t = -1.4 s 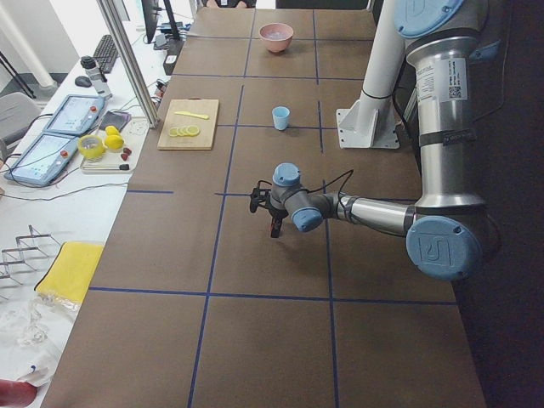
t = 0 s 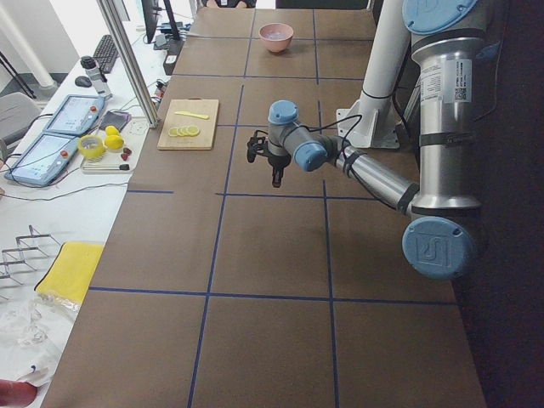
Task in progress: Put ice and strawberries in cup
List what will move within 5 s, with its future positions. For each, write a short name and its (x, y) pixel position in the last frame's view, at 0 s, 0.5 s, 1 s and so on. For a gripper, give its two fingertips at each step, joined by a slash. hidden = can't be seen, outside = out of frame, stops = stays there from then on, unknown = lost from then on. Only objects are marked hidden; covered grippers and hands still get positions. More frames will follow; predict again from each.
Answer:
small red strawberry: (277, 183) (279, 144) (280, 115) (281, 106) (281, 104) hidden hidden hidden hidden hidden hidden
black robot gripper: (276, 187)/(277, 182) (278, 148)/(279, 144) (279, 119)/(280, 114) (281, 109)/(281, 105) (281, 107)/(281, 103) (277, 113)/(277, 109) (271, 124)/(271, 119) (264, 134)/(265, 129) (233, 186)/(237, 182) (206, 244)/(213, 242) (213, 276)/(219, 274)

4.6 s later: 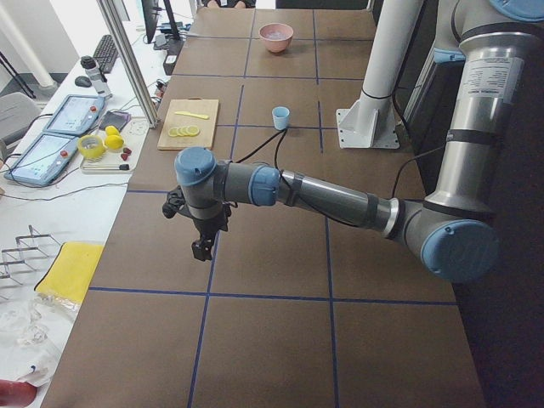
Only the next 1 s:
black robot gripper: (199, 259)/(207, 258) (217, 282)/(223, 279) (236, 305)/(239, 301)

